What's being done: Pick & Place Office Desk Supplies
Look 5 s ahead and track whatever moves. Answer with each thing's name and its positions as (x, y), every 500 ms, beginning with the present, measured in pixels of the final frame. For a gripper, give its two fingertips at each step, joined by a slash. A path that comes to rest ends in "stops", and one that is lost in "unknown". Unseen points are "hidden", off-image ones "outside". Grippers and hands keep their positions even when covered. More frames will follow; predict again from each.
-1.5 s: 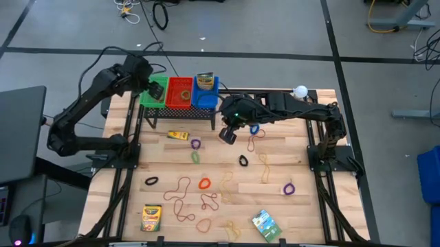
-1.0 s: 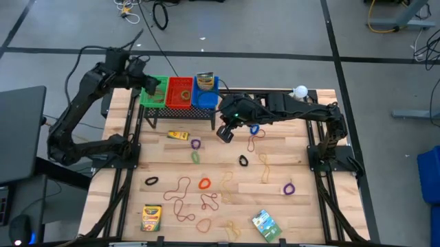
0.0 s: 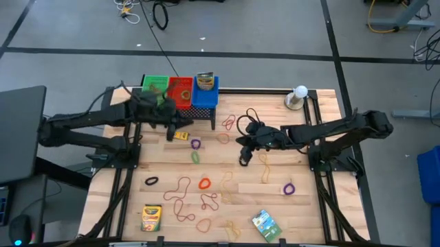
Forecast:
orange hair tie: (204, 183) (204, 183) (204, 183) (204, 183) (204, 183) (201, 160) (192, 119) (183, 92) (179, 94) hidden hidden
robot's left gripper: (193, 123)/(194, 124) (192, 159)/(192, 160) (200, 178)/(202, 181) (201, 178)/(205, 182) (200, 180)/(202, 182) (200, 173)/(200, 173) (189, 117)/(189, 117) (176, 89)/(177, 89) (173, 86)/(178, 90) (182, 89)/(183, 91) (207, 126)/(207, 126)
robot's right gripper: (237, 140)/(237, 140) (246, 138)/(246, 138) (246, 140)/(246, 140) (246, 141)/(246, 141) (246, 141)/(246, 141) (245, 141)/(245, 140) (244, 139)/(244, 139) (243, 132)/(243, 132) (243, 130)/(244, 129) (243, 131)/(243, 131) (240, 141)/(241, 141)

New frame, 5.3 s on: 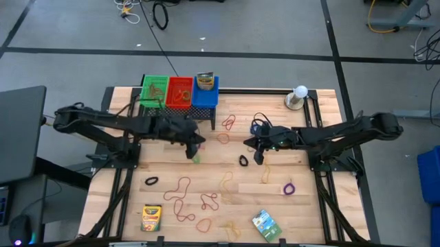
long red rubber band: (179, 189) (179, 189) (179, 189) (179, 189) (185, 179) (193, 139) (175, 108) (163, 98) (158, 95) stops
robot's left gripper: (205, 142)/(206, 142) (189, 168)/(190, 170) (180, 176)/(182, 180) (180, 178)/(181, 179) (189, 171)/(189, 171) (193, 133)/(193, 133) (172, 85)/(172, 85) (150, 68)/(151, 68) (149, 81)/(151, 81) (150, 88)/(155, 90) (187, 114)/(188, 114)
robot's right gripper: (244, 142)/(244, 142) (251, 139)/(251, 138) (253, 140)/(253, 140) (253, 140)/(253, 140) (253, 139)/(254, 139) (253, 136)/(253, 136) stops

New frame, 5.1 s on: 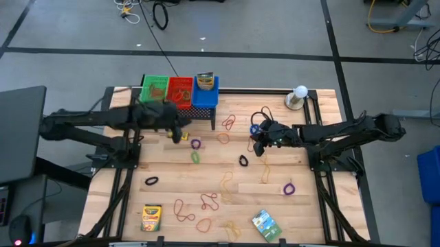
black hair tie: (243, 161) (243, 161) (243, 161) (243, 161) (243, 161) (243, 161) (239, 163) (229, 167) (222, 167) (217, 164) (207, 147)
robot's left gripper: (192, 121)/(192, 122) (206, 149)/(206, 149) (204, 150)/(204, 151) (205, 154)/(205, 154) (205, 155)/(205, 155) (206, 156)/(206, 157) (208, 154)/(208, 155) (209, 158)/(211, 161) (213, 163)/(213, 169) (214, 166)/(214, 167) (205, 152)/(205, 153)
robot's right gripper: (250, 138)/(250, 138) (248, 150)/(248, 150) (264, 167)/(264, 166) (248, 180)/(253, 175) (239, 165)/(248, 157) (240, 167)/(248, 161) (241, 169)/(243, 167) (227, 165)/(228, 165) (218, 165)/(218, 164) (218, 167)/(219, 166) (218, 169)/(221, 163)

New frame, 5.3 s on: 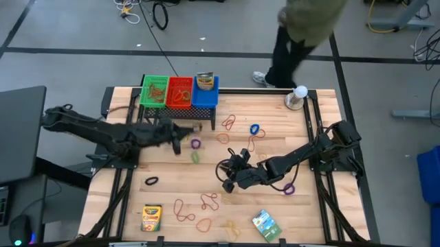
black hair tie: (197, 128) (177, 90) (184, 89) (186, 91) stops
twisted red rubber band: (182, 212) (182, 212) (182, 212) (182, 212) (182, 212) (182, 212) (182, 212) (182, 212) (182, 212) (182, 212) (182, 200)
robot's left gripper: (193, 128)/(193, 128) (174, 92)/(174, 92) (180, 88)/(182, 89) (174, 81)/(179, 85) (182, 103)/(182, 103) (196, 138)/(196, 138) (208, 157)/(208, 157) (195, 188)/(195, 189) (187, 219)/(186, 225) (186, 217)/(187, 224) (187, 216)/(188, 218)
robot's right gripper: (220, 167)/(221, 165) (221, 167)/(221, 167) (221, 167)/(222, 166) (221, 167)/(222, 166) (221, 166)/(222, 166) (231, 165)/(231, 165) (239, 167)/(239, 167) (251, 164)/(251, 164) stops

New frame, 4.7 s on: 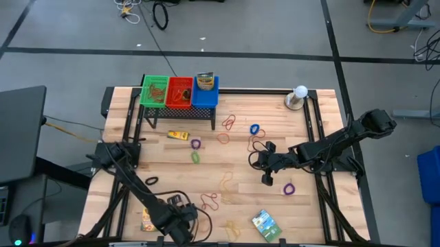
twisted red rubber band: (182, 212) (182, 192) (181, 171) (177, 145) (157, 92) (157, 93) (157, 93) (158, 93) hidden (156, 91) (156, 92)
robot's left gripper: (186, 217)/(187, 223) (189, 215)/(189, 215) (201, 193)/(201, 194) (190, 109)/(190, 109) (157, 72)/(157, 72) (155, 82)/(155, 82) (148, 89)/(151, 90) (140, 88)/(149, 91) (146, 86)/(154, 90) (144, 72)/(154, 79) (164, 86)/(164, 86)
robot's right gripper: (253, 166)/(253, 165) (253, 165)/(253, 165) (252, 164)/(252, 164) (250, 162)/(250, 162) (250, 153)/(250, 153) stops

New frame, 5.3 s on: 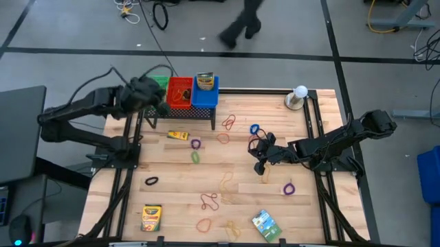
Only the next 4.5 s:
robot's left gripper: (166, 91)/(167, 91) (190, 125)/(190, 125) (197, 138)/(197, 138) (197, 133)/(197, 133) (197, 149)/(197, 149) (179, 179)/(179, 180) (156, 196)/(156, 199) (152, 203)/(152, 208) (154, 211)/(154, 214) (156, 207)/(156, 207)
robot's right gripper: (248, 152)/(248, 151) (248, 153)/(248, 153) (255, 152)/(255, 152) (270, 146)/(270, 146) (259, 154)/(259, 154) stops

